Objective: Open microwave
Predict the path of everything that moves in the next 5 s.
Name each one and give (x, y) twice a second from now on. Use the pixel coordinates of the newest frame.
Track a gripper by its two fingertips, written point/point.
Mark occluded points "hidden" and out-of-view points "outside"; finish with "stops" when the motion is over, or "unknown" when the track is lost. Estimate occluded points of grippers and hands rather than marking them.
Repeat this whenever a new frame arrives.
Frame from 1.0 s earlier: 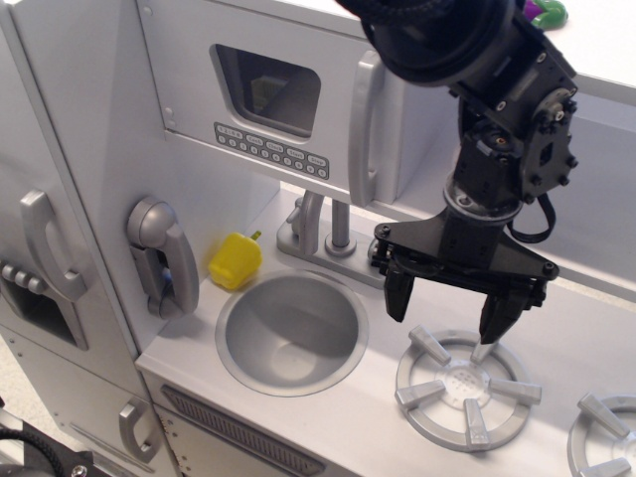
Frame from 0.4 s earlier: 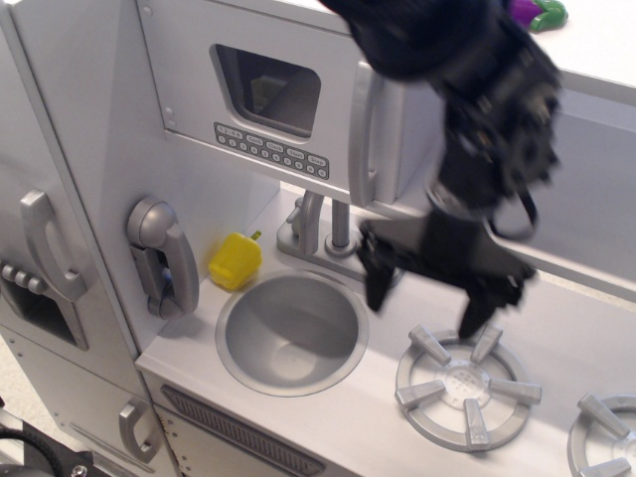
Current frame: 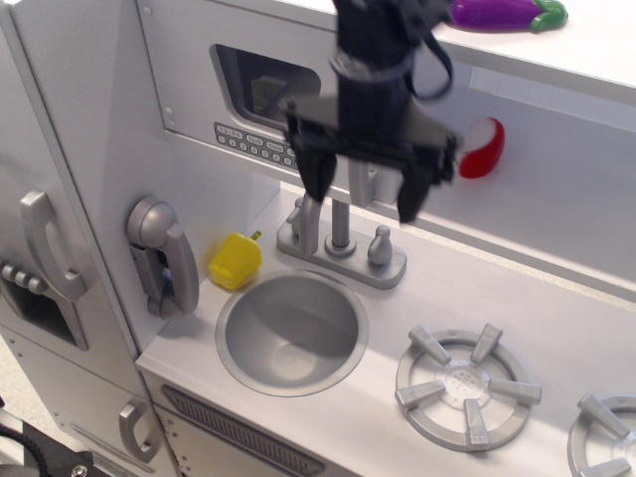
microwave door: (273, 101) (273, 101) (273, 101) (271, 104) (256, 117) (256, 117) (256, 117) (256, 117) (256, 117) (226, 132) (164, 159)
black robot gripper: (317, 201)/(405, 222) (328, 124)/(413, 139) (336, 105)/(403, 118) (339, 119)/(377, 125) (273, 139)/(319, 149) (223, 155)/(314, 182) (374, 191)/(468, 219) (415, 158)/(509, 176) (388, 148)/(476, 166) (311, 150)/(394, 171) (203, 157)/(284, 184)

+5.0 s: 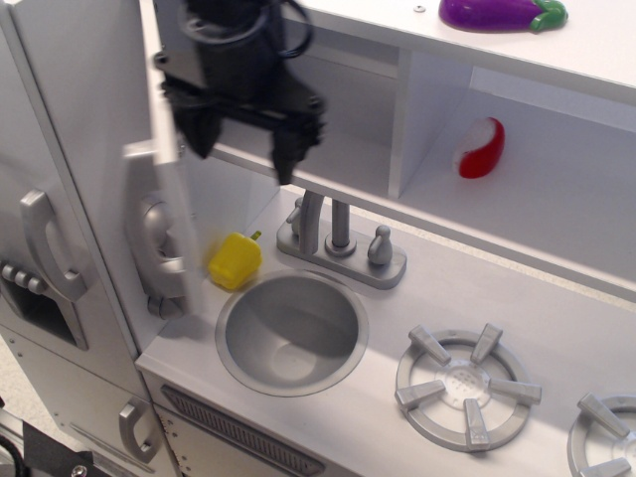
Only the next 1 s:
microwave door: (164, 159) (133, 171) (127, 174)
black robot gripper: (203, 157)/(284, 184) (166, 157)/(242, 188) (169, 109)/(252, 131)

